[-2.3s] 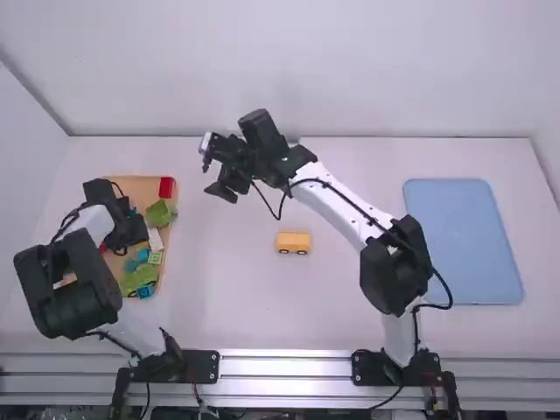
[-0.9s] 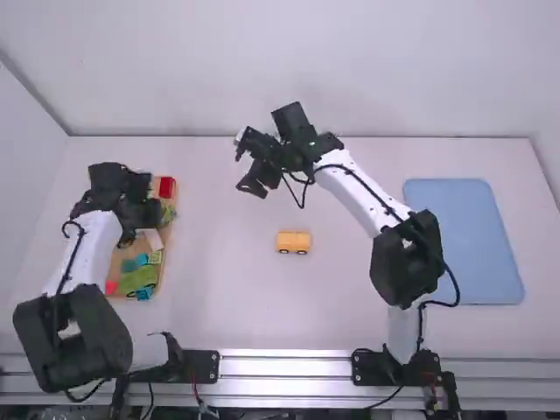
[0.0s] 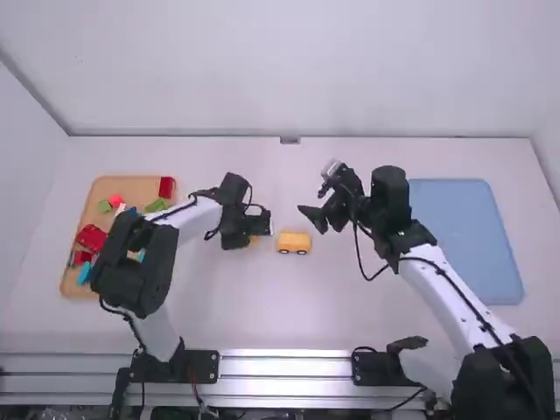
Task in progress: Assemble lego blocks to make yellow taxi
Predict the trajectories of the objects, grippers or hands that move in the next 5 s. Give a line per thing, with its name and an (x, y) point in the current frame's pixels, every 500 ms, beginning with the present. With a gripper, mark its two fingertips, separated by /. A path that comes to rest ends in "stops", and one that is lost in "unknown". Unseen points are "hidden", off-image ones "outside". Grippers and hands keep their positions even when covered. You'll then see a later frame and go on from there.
yellow lego brick: (249, 239) (252, 241) (252, 241) (258, 236) (264, 231) (275, 230) (288, 233) (290, 234) stops
robot's left gripper: (244, 234)/(244, 243) (253, 223)/(252, 255) (243, 224)/(244, 250) (251, 234)/(251, 248) (253, 232)/(253, 241) (279, 225)/(278, 235) (286, 222)/(287, 231) (285, 228)/(287, 237) (284, 231)/(285, 241) stops
robot's right gripper: (298, 206)/(322, 176) (300, 208)/(325, 180) (300, 208)/(325, 181) (299, 211)/(324, 184) (316, 236)/(335, 204) (311, 255)/(322, 223) (304, 248)/(306, 217) (292, 256)/(294, 223) (286, 249)/(289, 226) (287, 248)/(287, 231) (288, 250)/(287, 233)

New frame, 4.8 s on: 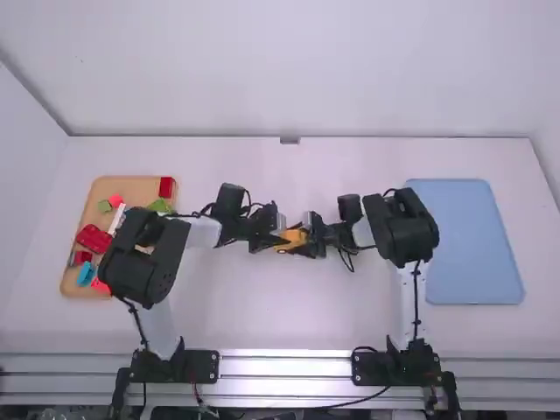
yellow wheeled car base: (291, 241) (291, 242) (292, 242) (293, 242) (293, 242) (315, 238) (374, 229) (432, 220) (466, 215) hidden hidden
yellow lego brick: (292, 235) (291, 237) (293, 237) (295, 237) (296, 237) (317, 233) (376, 223) (434, 214) (469, 208) hidden hidden
robot's left gripper: (288, 231)/(289, 241) (287, 233)/(288, 243) (288, 234)/(288, 243) (292, 237)/(292, 246) (293, 235)/(293, 244) (284, 230)/(285, 250) (257, 203)/(266, 232) (241, 199)/(257, 222) (235, 201)/(255, 220) (223, 201)/(248, 212) (207, 185)/(242, 203)
robot's right gripper: (288, 249)/(287, 232) (289, 251)/(288, 234) (289, 251)/(288, 234) (291, 251)/(290, 233) (291, 250)/(290, 233) (290, 250)/(289, 233) (295, 244)/(296, 228) (388, 210)/(407, 199) (455, 228)/(476, 231) (438, 224)/(474, 230) (385, 193)/(425, 184)

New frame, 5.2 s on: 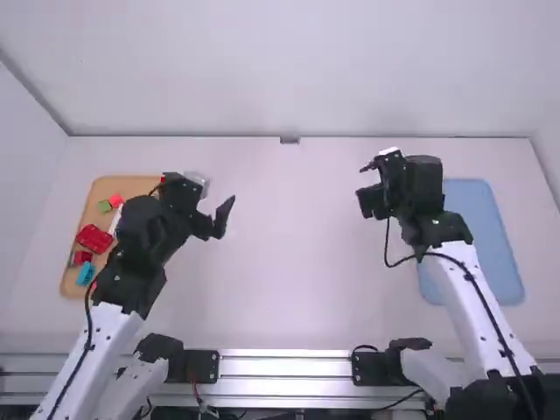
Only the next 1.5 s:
robot's left gripper: (196, 180)/(233, 198) (159, 198)/(191, 201) (172, 233)/(187, 234) (178, 239)/(182, 239)
robot's right gripper: (360, 191)/(397, 176) (391, 184)/(423, 180) (399, 204)/(417, 204) (398, 236)/(402, 236)

